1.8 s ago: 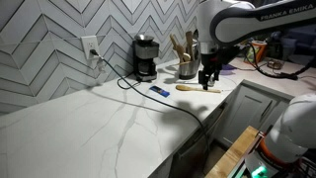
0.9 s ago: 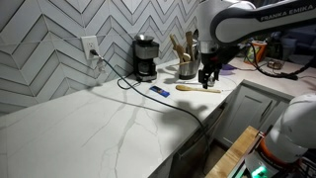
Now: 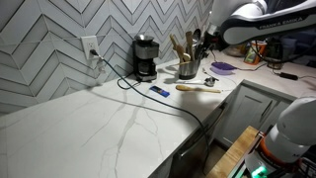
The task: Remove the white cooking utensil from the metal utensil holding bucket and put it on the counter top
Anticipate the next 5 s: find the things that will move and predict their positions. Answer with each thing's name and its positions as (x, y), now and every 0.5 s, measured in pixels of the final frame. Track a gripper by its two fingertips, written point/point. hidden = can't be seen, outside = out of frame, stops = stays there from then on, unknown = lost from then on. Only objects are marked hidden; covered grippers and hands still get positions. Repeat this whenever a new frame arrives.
white plastic serving spoon: (187, 64) (187, 64) (187, 64) (187, 64) (187, 64) (187, 64) (187, 64) (187, 63) (186, 63) (186, 61) (187, 57)
gripper: (210, 50)/(199, 57) (212, 46)/(201, 54) (210, 48)/(198, 55) (209, 48)/(198, 55) (203, 48)/(192, 55) (197, 48)/(187, 56) (193, 52)/(186, 57) (191, 53)/(186, 57) (190, 54)/(188, 55) (190, 51)/(189, 52) (192, 46)/(191, 47)

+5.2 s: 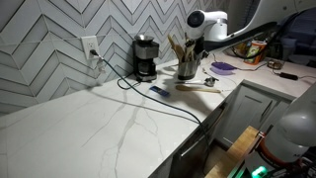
white plastic serving spoon: (188, 54) (192, 43) (195, 38) (195, 38) (196, 38) (197, 39) (197, 52) (197, 65) (194, 82) (192, 91) (191, 95)
gripper: (195, 42)/(194, 43) (202, 33)/(201, 34) (206, 30)/(205, 31) (203, 34)/(202, 35) (206, 34)/(204, 34) (209, 32)/(208, 32) (212, 39)/(211, 39) (209, 59)/(207, 58) (206, 78)/(205, 78) (204, 87)/(203, 87) (202, 92)/(201, 91)

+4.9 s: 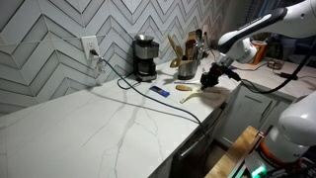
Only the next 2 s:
gripper: (202, 91)/(201, 90) (203, 92)/(199, 91) (209, 82)/(200, 82) (217, 65)/(209, 68) (220, 54)/(212, 58)

